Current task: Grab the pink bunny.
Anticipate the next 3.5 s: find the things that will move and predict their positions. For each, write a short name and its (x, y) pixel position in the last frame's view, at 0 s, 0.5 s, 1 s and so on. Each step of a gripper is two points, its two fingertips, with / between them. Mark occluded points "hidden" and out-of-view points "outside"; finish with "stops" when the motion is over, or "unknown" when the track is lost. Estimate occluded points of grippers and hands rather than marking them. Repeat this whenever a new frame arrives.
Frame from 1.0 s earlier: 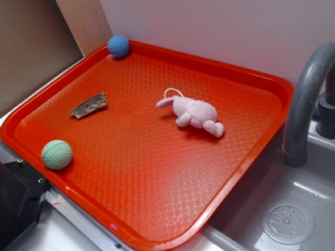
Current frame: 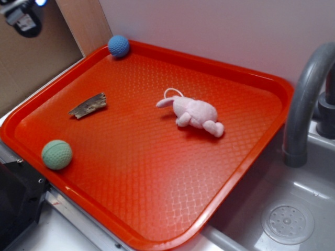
pink plush bunny: (194, 112) (194, 112) (194, 112) (195, 113) (197, 114) (200, 114) (171, 98) (128, 38)
robot's right gripper: (53, 2)/(50, 24) (126, 23)/(108, 45) (176, 58)/(152, 82) (194, 89)/(172, 115) (205, 110)/(181, 136) (202, 113)/(185, 134) (168, 86)/(159, 104) (105, 29)/(110, 45)

